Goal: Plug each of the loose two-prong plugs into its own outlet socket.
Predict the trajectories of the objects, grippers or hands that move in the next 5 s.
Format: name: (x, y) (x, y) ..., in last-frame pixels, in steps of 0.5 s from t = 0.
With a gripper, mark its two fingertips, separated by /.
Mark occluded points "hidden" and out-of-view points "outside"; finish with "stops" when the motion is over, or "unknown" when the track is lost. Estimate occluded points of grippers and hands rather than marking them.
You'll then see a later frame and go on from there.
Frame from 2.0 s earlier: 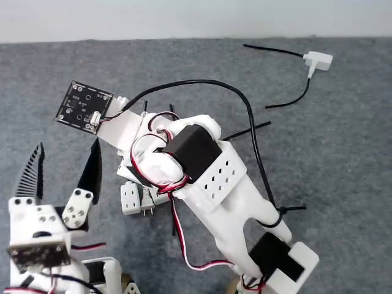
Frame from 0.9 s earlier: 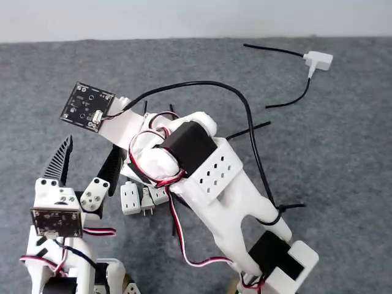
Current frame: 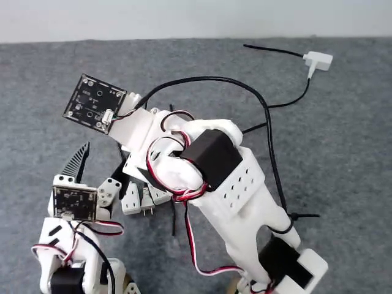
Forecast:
white two-prong plug with curved black cord: hidden hidden hidden hidden hidden (98, 185) (91, 187) (88, 189) stops
left gripper: (89, 142)/(129, 154) (76, 143)/(126, 153) (74, 139)/(129, 148) (75, 135)/(127, 143) (79, 136)/(125, 145) (93, 142)/(137, 160) (84, 142)/(129, 148) (57, 147)/(105, 145) (53, 161)/(100, 159) (54, 165)/(98, 162) (50, 164)/(93, 159)
right gripper: (136, 157)/(142, 149) (137, 158)/(144, 151) (138, 159)/(145, 151) (138, 160)/(144, 152) (139, 163)/(147, 154) (135, 169)/(151, 153) (152, 164)/(168, 147) (180, 162)/(195, 145) (211, 178)/(228, 159) (212, 196)/(229, 176) (193, 177)/(209, 162)

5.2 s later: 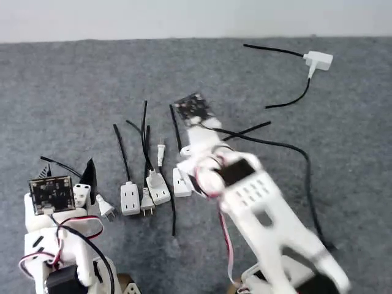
white outlet socket with black cord: (128, 186) (128, 186) (127, 187) (125, 188) (120, 189) (121, 191) (127, 197) stops
white two-prong plug with straight black cord: (147, 180) (147, 180) (146, 181) (141, 183) (136, 186) (135, 186) (137, 187) (143, 188) stops
white outlet socket with inserted plug and black cords: (153, 173) (153, 173) (151, 175) (144, 180) (132, 188) (131, 191) (136, 195) (143, 196) (145, 198) (147, 200) (147, 200)
white three-hole socket with black cord: (180, 170) (181, 169) (183, 170) (186, 175) stops
left gripper: (49, 164)/(91, 158) (50, 163)/(91, 157) (39, 166)/(81, 157) (15, 178)/(50, 160) (0, 200)/(7, 172) (0, 217)/(0, 182) (0, 214)/(0, 178) (0, 214)/(0, 178) (0, 213)/(0, 177) stops
right gripper: (186, 171)/(203, 157) (173, 170)/(190, 158) (162, 171)/(180, 159) (144, 183)/(162, 170) (115, 195)/(132, 180) (108, 201)/(122, 186) (113, 198)/(126, 183) (135, 191)/(148, 177) (142, 195)/(155, 181) (149, 194)/(163, 181) (144, 196)/(158, 183)

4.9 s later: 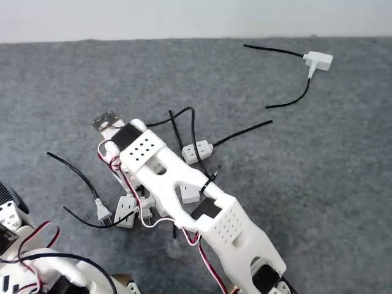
white outlet socket with inserted plug and black cords: (147, 200) (147, 200) (147, 200) (145, 200) (140, 202) (154, 191) (217, 137) (276, 140) (300, 147) stops
left gripper: (0, 213)/(0, 177) (0, 202)/(0, 169) (0, 202)/(0, 169) (0, 202)/(0, 169) (0, 202)/(0, 169) (0, 202)/(0, 169) (0, 202)/(0, 169) (0, 198)/(4, 167) (0, 193)/(10, 165) (0, 183)/(28, 160) (0, 177)/(38, 157)
right gripper: (143, 196)/(158, 183) (145, 197)/(159, 184) (151, 197)/(166, 184) (147, 214)/(164, 197) (147, 214)/(158, 200) (159, 200)/(168, 189) (213, 139)/(224, 130) (234, 137)/(253, 131) (202, 167)/(222, 157) (166, 187)/(184, 175) (151, 197)/(168, 186)

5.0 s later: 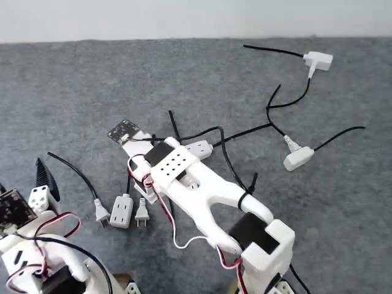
white outlet socket with black cord: (124, 200) (124, 200) (124, 200) (123, 198) (123, 198) (123, 198) (117, 198) stops
left gripper: (0, 177)/(38, 157) (0, 176)/(37, 157) (0, 176)/(37, 157) (0, 176)/(37, 157) (0, 176)/(37, 157) (0, 176)/(37, 157) (0, 176)/(37, 157) (0, 176)/(37, 157) (0, 176)/(37, 157) (3, 175)/(41, 156) (10, 173)/(51, 155)
right gripper: (151, 197)/(168, 186) (144, 197)/(163, 187) (127, 206)/(148, 198) (124, 208)/(144, 200) (129, 206)/(149, 200) (132, 205)/(153, 199) (127, 212)/(148, 206) (132, 211)/(149, 206) (135, 213)/(147, 209) (137, 215)/(149, 209) (143, 209)/(154, 203)

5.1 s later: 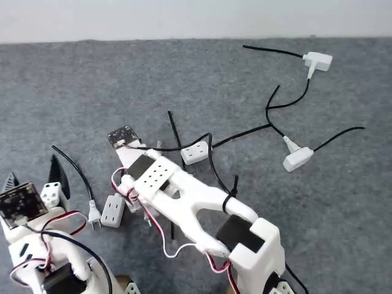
white two-prong plug with straight black cord: (146, 187) (154, 163) (135, 126) (133, 137) (131, 148) (129, 148) (127, 148) (122, 141) (110, 157) (130, 180) (157, 172)
left gripper: (12, 172)/(53, 154) (33, 163)/(75, 150) (94, 148)/(137, 156) (114, 149)/(156, 171) (134, 151)/(175, 186) (136, 156)/(178, 191) (138, 161)/(181, 197) (133, 154)/(175, 195) (131, 144)/(170, 189) (127, 138)/(165, 182) (122, 135)/(162, 172)
right gripper: (144, 208)/(155, 202) (157, 183)/(168, 177) (143, 150)/(152, 142) (144, 156)/(152, 147) (145, 162)/(151, 153) (142, 161)/(148, 151) (140, 160)/(144, 149) (136, 159)/(142, 146) (136, 173)/(141, 157) (135, 183)/(139, 168) (142, 176)/(147, 164)

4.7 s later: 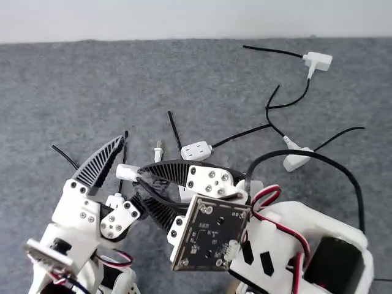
white two-prong plug with straight black cord: (148, 186) (163, 163) (178, 141) (178, 145) (180, 152) (172, 159) (166, 156) (152, 161) (144, 167) stops
left gripper: (123, 135)/(162, 179) (122, 135)/(163, 168) (121, 135)/(164, 157) (71, 137)/(115, 139) (60, 138)/(103, 134) (62, 139)/(105, 135) (63, 140)/(106, 135) (63, 140)/(106, 135) (44, 144)/(86, 134) (21, 149)/(64, 133) (14, 149)/(58, 133)
right gripper: (135, 183)/(138, 170) (147, 171)/(152, 160) (159, 159)/(166, 150) (168, 165)/(177, 158) (175, 175)/(184, 168) (170, 181)/(179, 174) (168, 182)/(180, 171) (170, 180)/(184, 160) (151, 180)/(166, 160) (132, 181)/(152, 166) (129, 179)/(151, 166)

